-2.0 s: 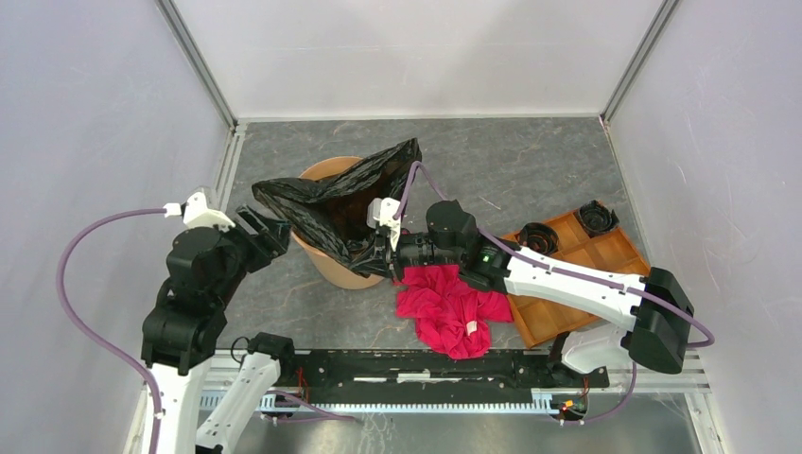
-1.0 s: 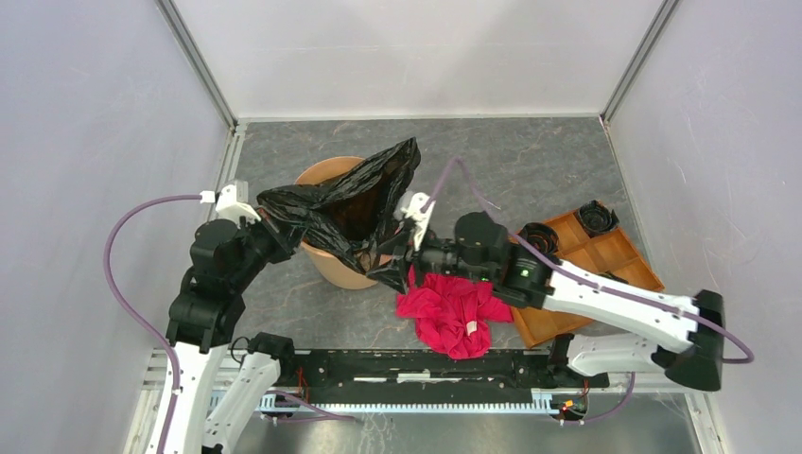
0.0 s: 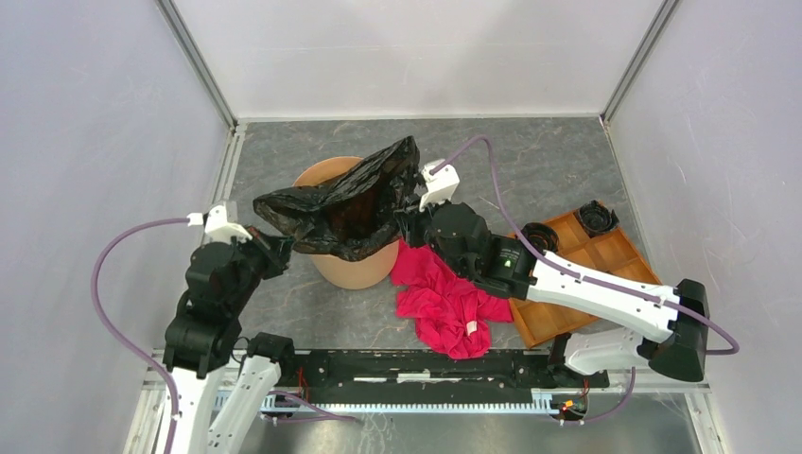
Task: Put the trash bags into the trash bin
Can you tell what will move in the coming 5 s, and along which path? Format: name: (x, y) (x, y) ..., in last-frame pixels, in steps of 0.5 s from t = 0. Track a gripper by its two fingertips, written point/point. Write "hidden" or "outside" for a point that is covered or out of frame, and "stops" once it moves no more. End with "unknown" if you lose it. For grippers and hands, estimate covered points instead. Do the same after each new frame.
robot's left gripper: (291, 237)/(291, 237) (289, 255)/(289, 255) (289, 259)/(289, 259) (273, 260)/(290, 245) (233, 261)/(261, 236) (255, 225)/(295, 215) (278, 210)/(316, 207) (271, 209)/(310, 206) (273, 205)/(312, 211) (285, 186)/(313, 191) (291, 172)/(297, 172)
robot's right gripper: (396, 211)/(404, 208) (385, 234)/(405, 220) (404, 236)/(404, 236) (409, 223)/(420, 215) (425, 240)/(449, 215) (414, 210)/(431, 170) (381, 202)/(384, 176) (381, 151)/(381, 151) (373, 148)/(373, 148) (374, 151)/(374, 151) (380, 147)/(380, 147)

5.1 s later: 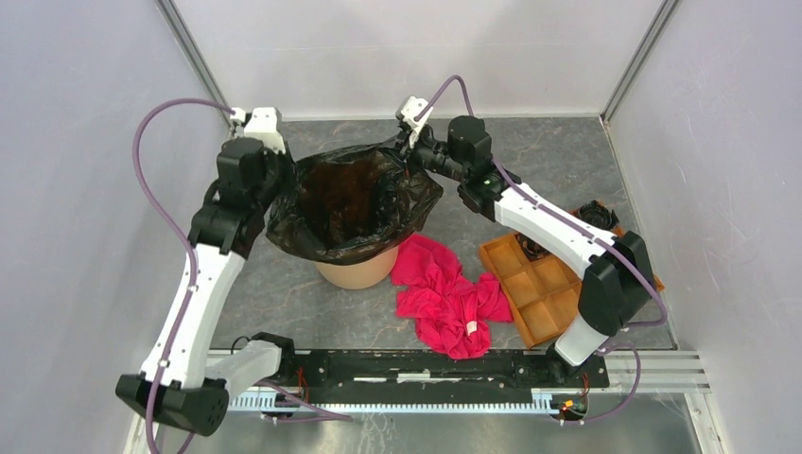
robot's left gripper: (292, 166)/(296, 166) (286, 163)/(287, 162) (288, 182)/(289, 182) (284, 195)/(287, 193) (235, 212)/(264, 192) (273, 238)/(283, 229) (305, 214)/(305, 214) (312, 235)/(312, 235) (314, 245)/(314, 245) (289, 247)/(303, 231) (253, 234)/(278, 216)
robot's right gripper: (379, 146)/(379, 146) (375, 151)/(377, 149) (373, 153)/(373, 153) (373, 164)/(374, 164) (410, 156)/(430, 144) (418, 200)/(431, 192) (405, 192)/(405, 192) (407, 203)/(408, 202) (408, 214)/(413, 211) (425, 225)/(446, 210) (395, 282)/(405, 269)

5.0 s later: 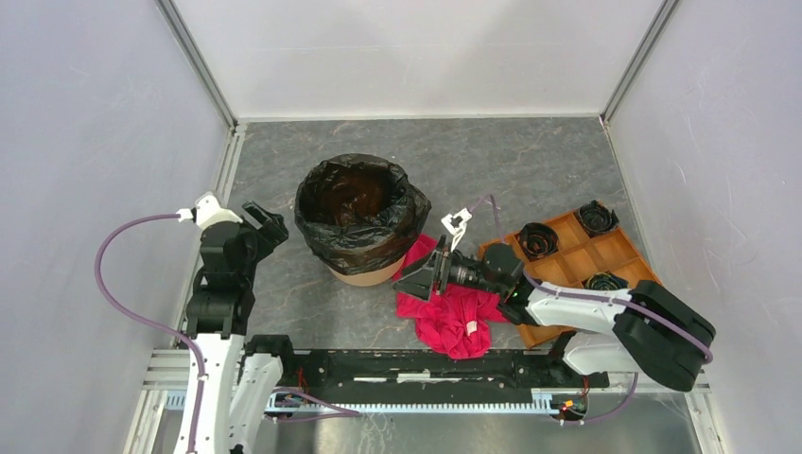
black trash bag: (361, 214) (361, 214) (361, 214) (359, 214) (358, 214) (359, 213) (361, 207) (362, 195) (364, 192) (375, 188) (406, 176)
tan trash bin: (356, 221) (356, 221) (356, 221) (356, 221) (356, 221) (357, 219) (359, 210) (360, 196) (360, 192) (370, 188) (403, 177)
robot's left gripper: (253, 235)/(279, 216) (249, 235)/(279, 219) (249, 235)/(278, 219) (250, 235)/(279, 219) (249, 235)/(279, 219) (255, 237)/(283, 215) (287, 238)/(308, 215) (291, 229)/(312, 206) (256, 231)/(281, 205) (296, 236)/(316, 210) (344, 199)/(360, 174)
robot's right gripper: (392, 283)/(401, 270) (380, 258)/(383, 256) (379, 260)/(379, 260) (383, 267)/(383, 267) (401, 274)/(418, 263) (432, 197)/(448, 193) (410, 209)/(423, 205) (413, 204)/(438, 193) (430, 226)/(461, 208) (434, 238)/(465, 218) (460, 227)/(495, 209)

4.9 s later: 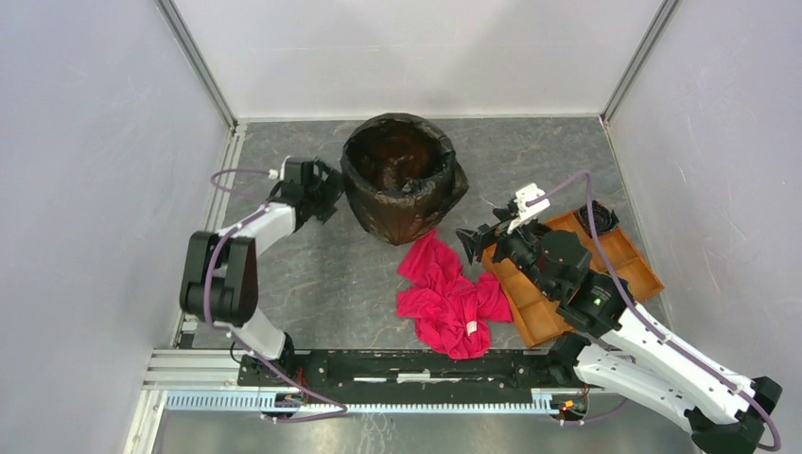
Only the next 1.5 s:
black trash bag: (402, 178) (433, 161) (432, 143) (430, 123)
tan trash bin: (399, 178) (433, 167) (431, 151) (429, 132)
robot's left gripper: (337, 207)/(353, 182) (365, 175)/(379, 150) (288, 176)/(307, 151) (298, 185)/(325, 169)
robot's right gripper: (457, 228)/(492, 210) (455, 229)/(490, 214) (424, 223)/(457, 216) (420, 177)/(453, 176)

